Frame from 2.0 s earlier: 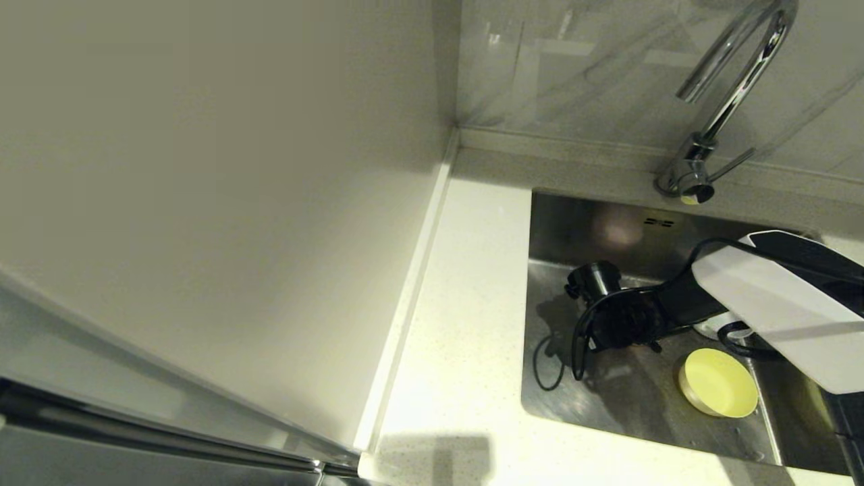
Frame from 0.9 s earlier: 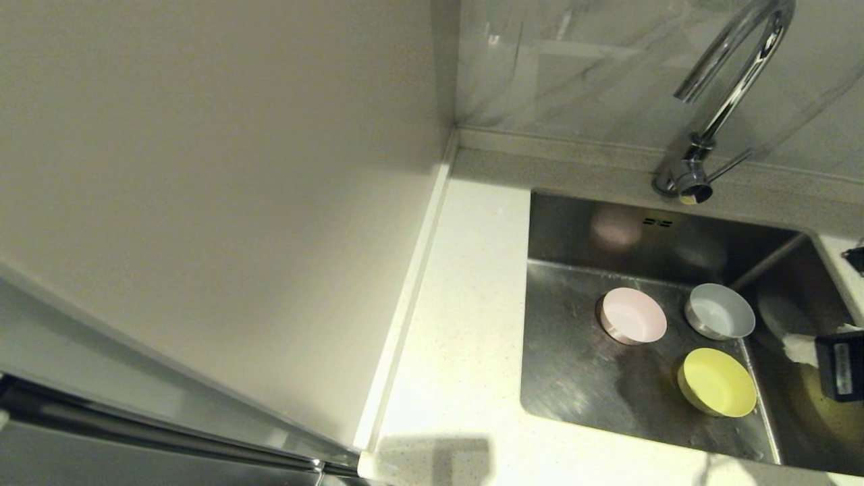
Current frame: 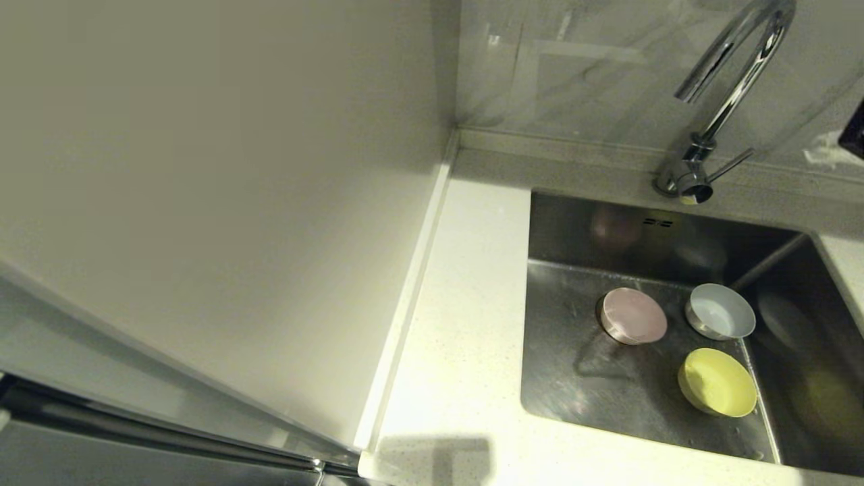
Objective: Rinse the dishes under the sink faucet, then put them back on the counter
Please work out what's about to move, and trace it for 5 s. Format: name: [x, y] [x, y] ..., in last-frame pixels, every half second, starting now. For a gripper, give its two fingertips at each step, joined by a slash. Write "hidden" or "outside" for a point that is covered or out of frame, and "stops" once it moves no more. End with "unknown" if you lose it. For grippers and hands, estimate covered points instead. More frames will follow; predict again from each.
robot's right gripper: [807, 140]/[809, 141] [766, 98]/[768, 99] [746, 117]/[748, 118] [737, 111]/[739, 112] [733, 113]/[735, 114] [729, 107]/[730, 108] [722, 110]/[723, 111] [729, 116]/[731, 117] [765, 125]/[767, 125] [751, 146]/[753, 146] [781, 138]/[782, 138]

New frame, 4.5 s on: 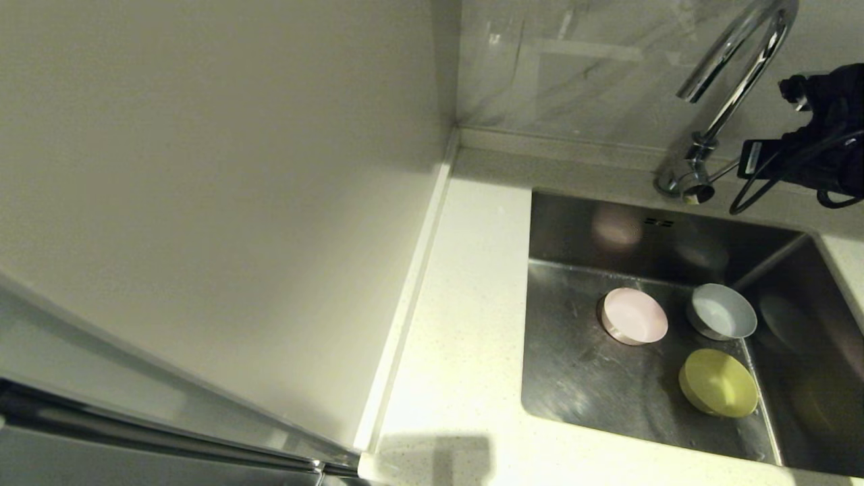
chrome faucet lever handle: [730, 166] [730, 167] [730, 167] [730, 167] [732, 170] [733, 176] [734, 181] [736, 190] stops
robot's right gripper: [753, 145]/[755, 145] [780, 140]/[782, 140] [763, 102]/[765, 103] [737, 115]/[739, 116] [722, 129]/[724, 129] [746, 146]/[748, 146] [758, 160]/[760, 160] [755, 189]/[757, 189] [772, 192]/[774, 192] [848, 138]/[850, 138] outside

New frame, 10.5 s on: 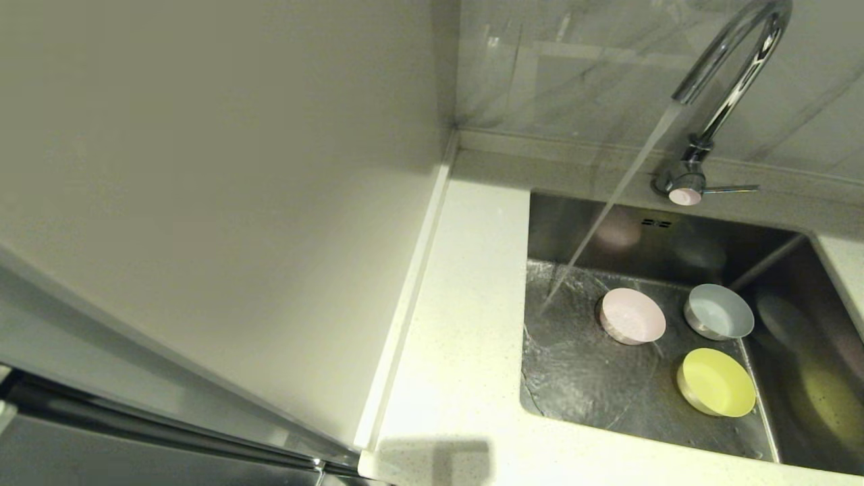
robot's right gripper: outside outside outside outside outside outside outside outside outside outside [792, 160]/[794, 159]

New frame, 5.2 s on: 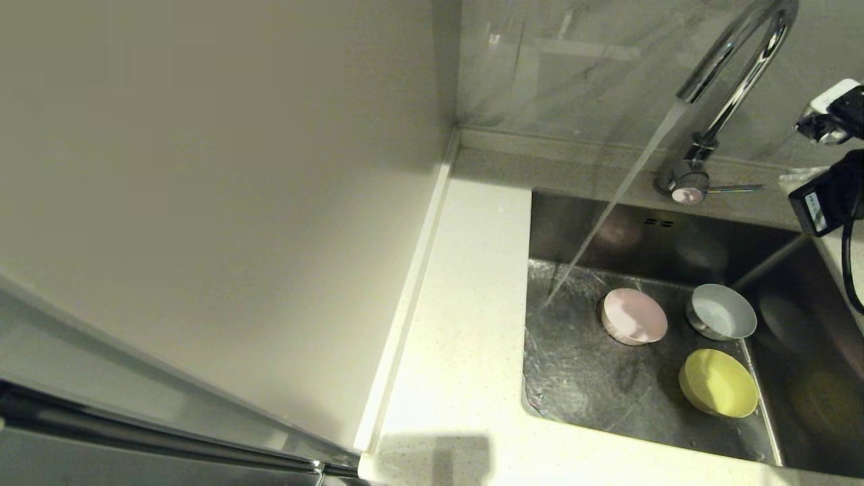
robot's right gripper: [780, 171]/[782, 169] [769, 228]/[770, 227] [749, 238]/[751, 237] [732, 218]/[734, 217] [727, 207]/[728, 206] [726, 198]/[727, 197] [726, 202]/[727, 201] [728, 187]/[729, 186] [728, 184]/[729, 183] [729, 173]/[731, 173] [730, 171]/[731, 171]

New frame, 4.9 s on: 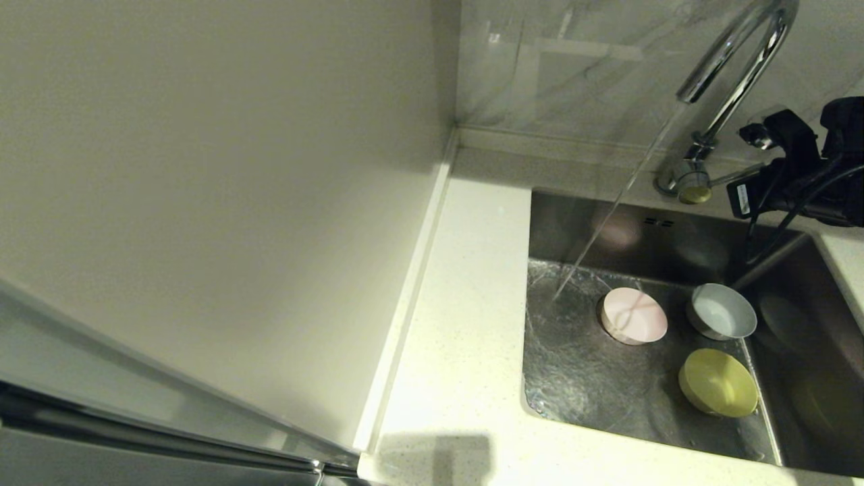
robot's right gripper: [730, 171]/[731, 171] [729, 171]/[731, 170] [723, 162]/[725, 162] [721, 161]/[723, 161] [763, 196]/[765, 196] [797, 283]/[799, 282] [800, 326]/[801, 326] [759, 314]/[761, 313] [701, 316]/[702, 315] [673, 291]/[679, 286] [657, 313]/[689, 295]

